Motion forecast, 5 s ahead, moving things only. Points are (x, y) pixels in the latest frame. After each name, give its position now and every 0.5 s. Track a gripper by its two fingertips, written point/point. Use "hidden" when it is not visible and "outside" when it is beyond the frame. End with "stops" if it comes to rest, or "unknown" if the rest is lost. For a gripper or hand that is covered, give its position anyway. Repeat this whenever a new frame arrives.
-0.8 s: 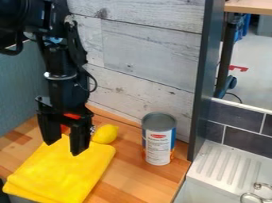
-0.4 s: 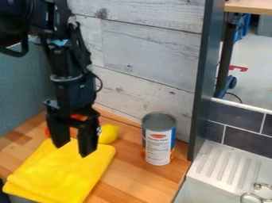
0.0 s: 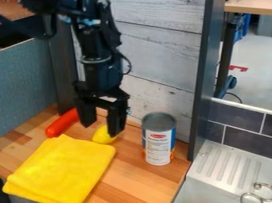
labeled tin can: (159, 139) (159, 139) (159, 139) (159, 139) (159, 139) (158, 139) (150, 149) (128, 172) (120, 178) (116, 180) (116, 180)
black robot gripper: (87, 127)/(113, 137) (112, 111)/(140, 118) (124, 111)/(151, 117) (136, 111)/(162, 116) (145, 110)/(170, 114) (142, 118)/(168, 122) (130, 133)/(157, 138) (102, 159)/(132, 165) (91, 156)/(121, 161) (80, 136)/(111, 142) (65, 104)/(95, 112)

